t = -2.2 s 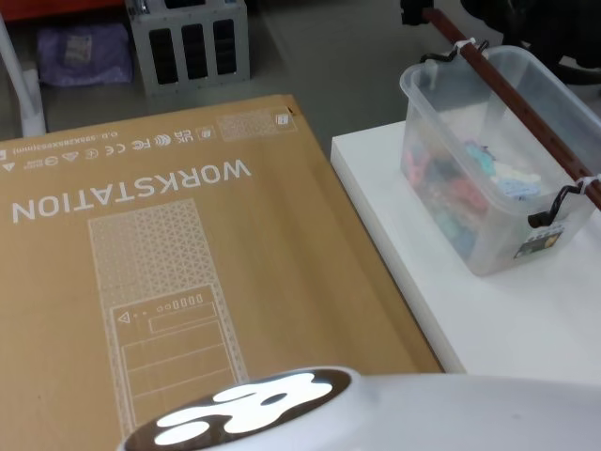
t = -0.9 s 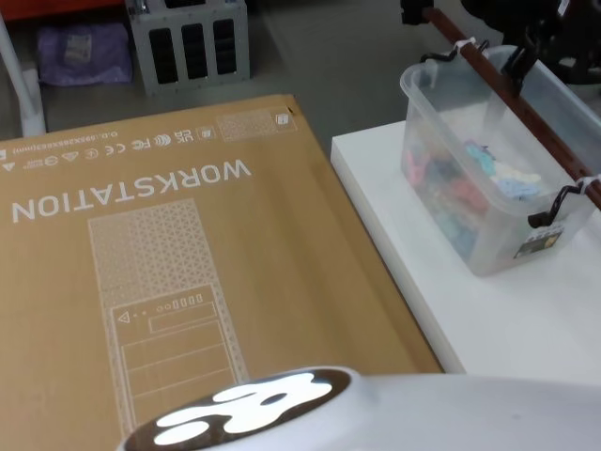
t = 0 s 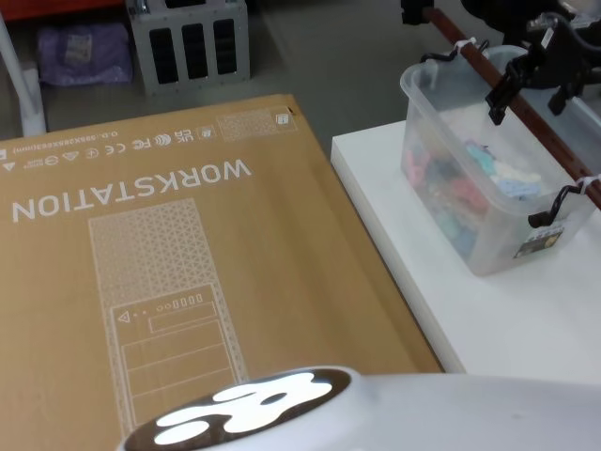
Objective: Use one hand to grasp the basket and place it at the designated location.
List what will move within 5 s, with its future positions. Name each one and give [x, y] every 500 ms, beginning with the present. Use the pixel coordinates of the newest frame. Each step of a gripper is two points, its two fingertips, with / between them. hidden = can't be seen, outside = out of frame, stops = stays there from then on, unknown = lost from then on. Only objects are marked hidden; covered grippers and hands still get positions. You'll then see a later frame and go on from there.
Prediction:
clear plastic basket with wooden handle: [501, 156] [501, 156] [501, 156] [501, 156] [503, 155] [507, 148] [510, 130] [504, 100] [477, 86] [435, 83] [393, 80]
black two-finger gripper: [496, 123]/[554, 112] [489, 137]/[546, 123] [487, 144]/[541, 128] [493, 144]/[535, 132] [506, 140]/[524, 136] [516, 130]/[523, 127] [521, 112]/[527, 108] [518, 81]/[524, 77] [489, 62]/[496, 57] [444, 50]/[451, 45] [399, 39]/[405, 33]

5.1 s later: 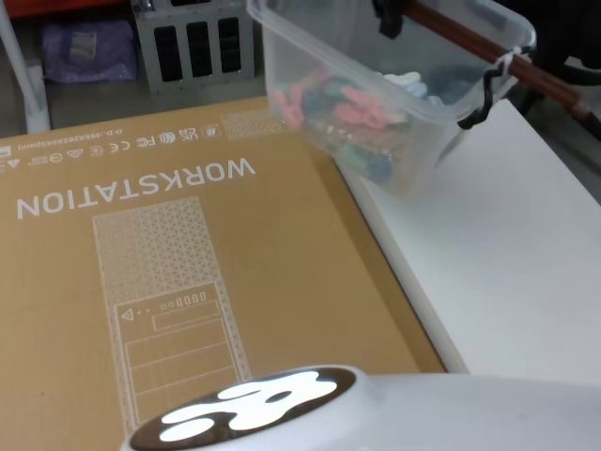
clear plastic basket with wooden handle: [385, 79] [325, 102] [266, 124] [248, 157] [244, 192] [252, 221] [266, 244] [265, 258] [267, 262] stops
black two-finger gripper: [390, 37]/[396, 31] [331, 67]/[335, 60] [272, 97]/[273, 89] [254, 135]/[255, 126] [249, 173]/[250, 163] [253, 203]/[253, 193] [261, 224]/[260, 214] [264, 239]/[263, 229] [267, 251]/[266, 240] [267, 256]/[265, 238] [269, 264]/[263, 232]

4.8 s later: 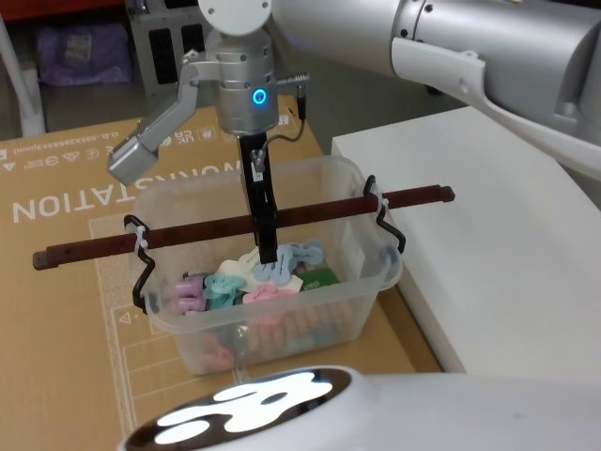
black two-finger gripper: [269, 262]/[264, 234] [270, 268]/[263, 229] [272, 273]/[261, 225] [272, 274]/[261, 224] [278, 225]/[266, 179] [286, 220]/[269, 176] [289, 196]/[273, 147] [290, 199]/[275, 149] [287, 213]/[272, 166] [283, 230]/[269, 187] [279, 244]/[267, 202]

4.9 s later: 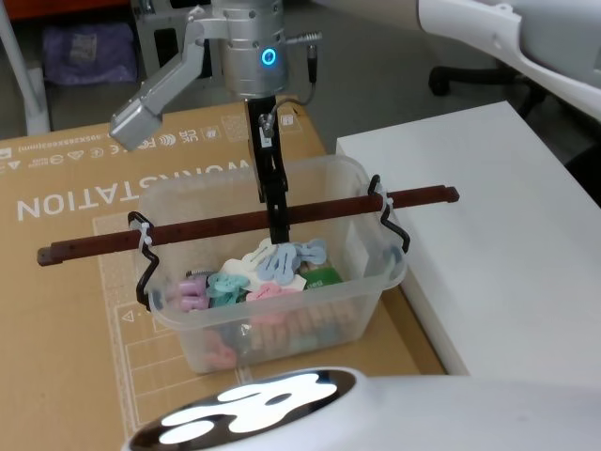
black two-finger gripper: [280, 242]/[268, 200] [277, 251]/[266, 209] [272, 264]/[262, 217] [269, 268]/[259, 220] [266, 266]/[257, 219] [266, 265]/[256, 218] [266, 266]/[256, 218] [267, 267]/[256, 219] [266, 266]/[257, 222] [265, 264]/[257, 227] [264, 262]/[257, 230]

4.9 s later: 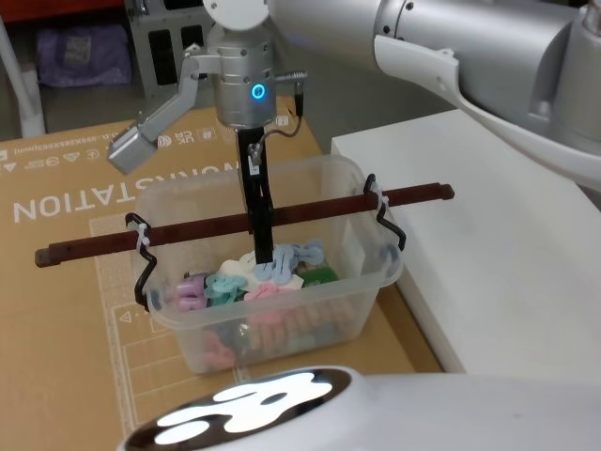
clear plastic basket with wooden handle: [269, 261] [269, 261] [269, 261] [269, 261] [269, 261] [269, 261] [269, 261] [267, 257] [268, 248] [273, 229] [293, 203]
black two-finger gripper: [264, 262]/[257, 231] [264, 263]/[257, 227] [265, 265]/[256, 223] [269, 263]/[259, 217] [272, 264]/[261, 217] [272, 263]/[261, 219] [269, 256]/[262, 230] [266, 248]/[264, 235] [266, 235]/[265, 225] [270, 212]/[269, 203] [290, 184]/[291, 176]

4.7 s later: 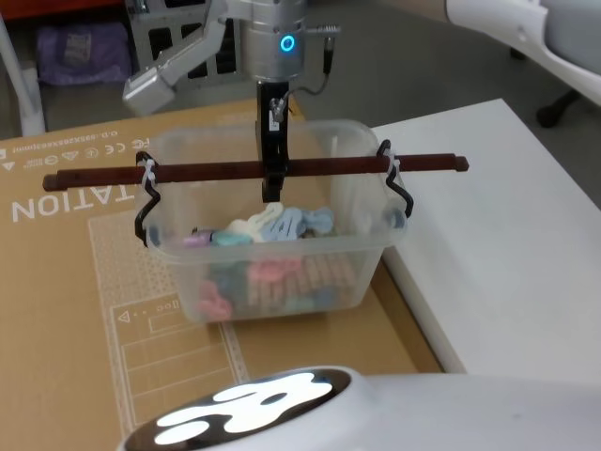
clear plastic basket with wooden handle: [275, 218] [304, 193] [333, 168] [362, 143] [418, 144] [461, 160] [498, 182] [521, 199] [527, 214] stops
black two-finger gripper: [271, 201]/[271, 193] [303, 173]/[304, 164] [334, 144]/[337, 136] [365, 116]/[369, 108] [418, 116]/[423, 109] [464, 135]/[470, 128] [507, 156]/[514, 150] [531, 172]/[538, 167] [536, 187]/[544, 182] stops

